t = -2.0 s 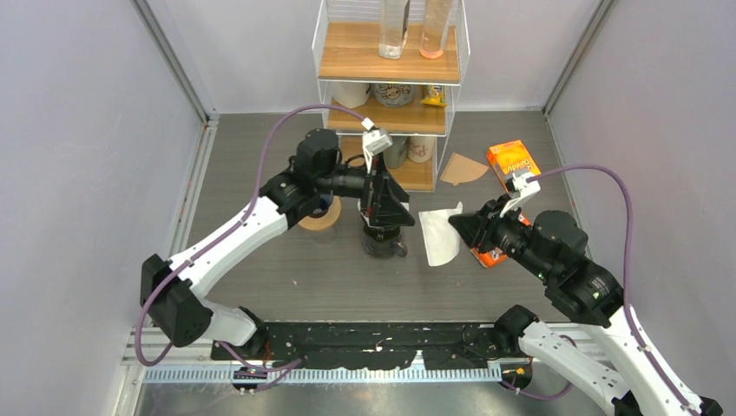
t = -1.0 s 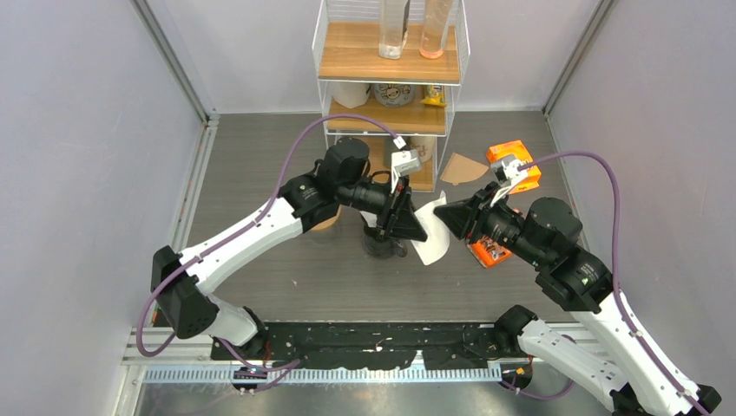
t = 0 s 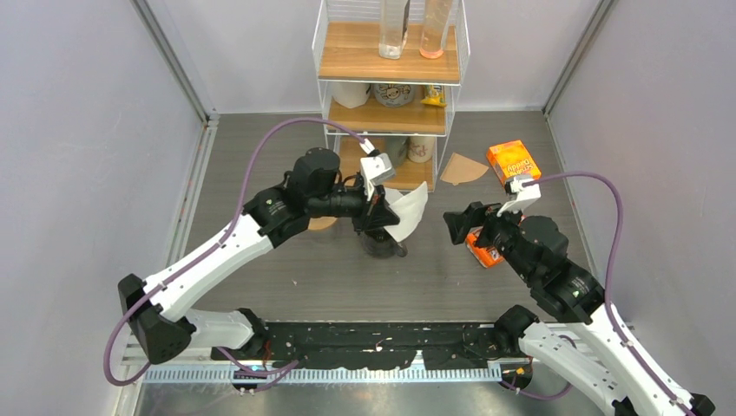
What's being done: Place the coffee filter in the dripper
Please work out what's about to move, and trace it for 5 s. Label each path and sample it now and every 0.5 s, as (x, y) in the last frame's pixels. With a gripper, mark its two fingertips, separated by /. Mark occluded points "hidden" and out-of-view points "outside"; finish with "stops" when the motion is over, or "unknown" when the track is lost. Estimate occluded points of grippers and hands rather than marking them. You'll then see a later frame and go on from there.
robot's right gripper: (445, 213)/(478, 208) (419, 223)/(446, 211) (419, 219)/(443, 208) (417, 225)/(437, 209) (417, 231)/(435, 212) (416, 231)/(433, 213) (422, 229)/(444, 215) (426, 228)/(450, 215) (419, 225)/(441, 212) (419, 225)/(441, 212) (419, 232)/(438, 215)

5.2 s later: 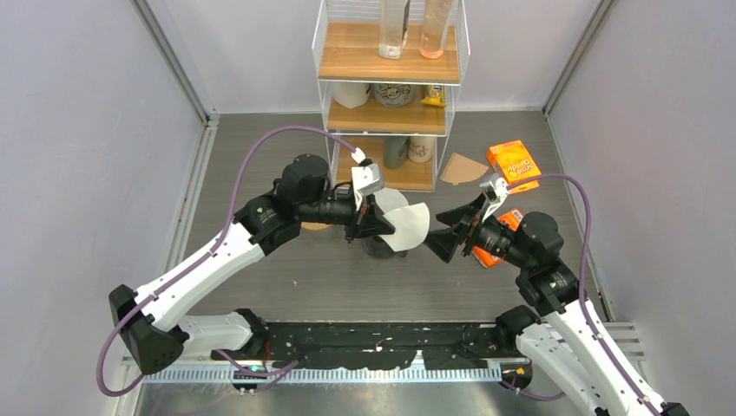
white paper coffee filter: (406, 226) (408, 231) (411, 236) (413, 241) (414, 244) (416, 239) (420, 215) (444, 200) stops
robot's left gripper: (395, 228)/(395, 229) (397, 233)/(397, 234) (400, 240)/(400, 241) (401, 242)/(401, 243) (405, 242)/(405, 243) (406, 240)/(406, 241) (393, 198)/(405, 232) (414, 183)/(438, 214) (434, 186)/(440, 193) (429, 187)/(430, 188) (426, 191)/(427, 191)
robot's right gripper: (419, 233)/(436, 215) (414, 228)/(429, 208) (406, 230)/(415, 210) (409, 241)/(416, 216) (407, 239)/(409, 225) (408, 235)/(408, 234) (419, 208)/(419, 207) (442, 193)/(443, 193) (443, 194)/(444, 194) (444, 194)/(446, 195) (450, 193)/(451, 193)

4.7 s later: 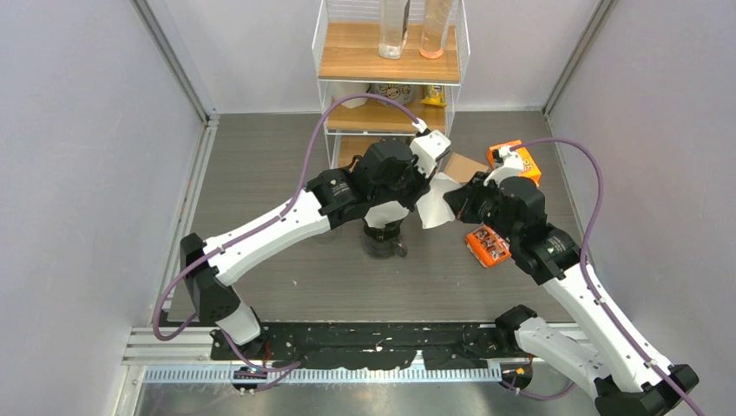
white paper coffee filter: (437, 200) (439, 200) (442, 200) (441, 200) (440, 195) (435, 191) (418, 184) (379, 169) (334, 197) (317, 203) (313, 194)
robot's left gripper: (429, 187)/(429, 188) (429, 188)/(430, 189) (422, 187)/(427, 194) (416, 185)/(431, 199) (417, 190)/(419, 191) (414, 186)/(415, 187) (405, 181)/(406, 181) (370, 165)/(371, 165) (309, 197)/(310, 197) (303, 211)/(304, 211) (294, 211)/(307, 202)
robot's right gripper: (446, 195)/(447, 195) (452, 189)/(453, 189) (455, 191)/(457, 191) (452, 193)/(453, 193) (457, 192)/(458, 192) (457, 192)/(458, 193) (435, 195)/(464, 194) (466, 196)/(497, 198) (472, 197)/(505, 204) stops

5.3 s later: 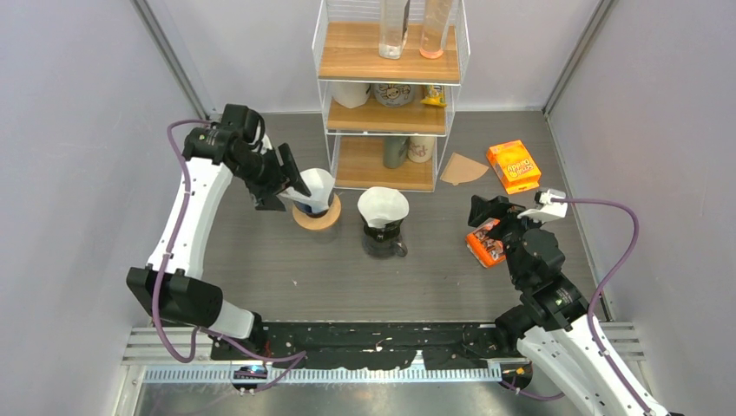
robot's left gripper: (285, 207)/(309, 193) (275, 187)/(311, 176) (297, 173)/(325, 165) (308, 182)/(314, 181) (315, 196)/(319, 195) (321, 201)/(323, 201) (320, 205)/(323, 205) (321, 206)/(324, 206) (316, 204)/(325, 206) stops

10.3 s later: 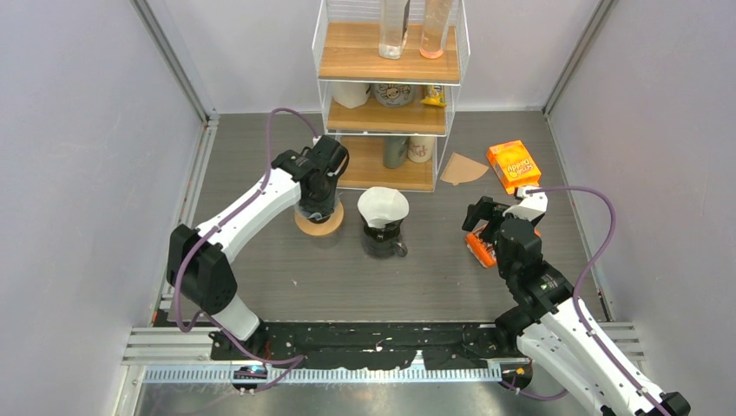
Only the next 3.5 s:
robot's left gripper: (318, 212)/(324, 214) (316, 211)/(327, 213) (315, 210)/(329, 212) (318, 210)/(326, 212) (315, 206)/(326, 208) (311, 194)/(330, 197) (280, 174)/(320, 175) (246, 192)/(278, 175)
robot's right gripper: (471, 206)/(505, 215) (471, 206)/(505, 215) (471, 206)/(505, 215) (471, 206)/(505, 215) (471, 206)/(505, 215) (472, 206)/(506, 215) (475, 205)/(510, 214) (488, 176)/(522, 191)

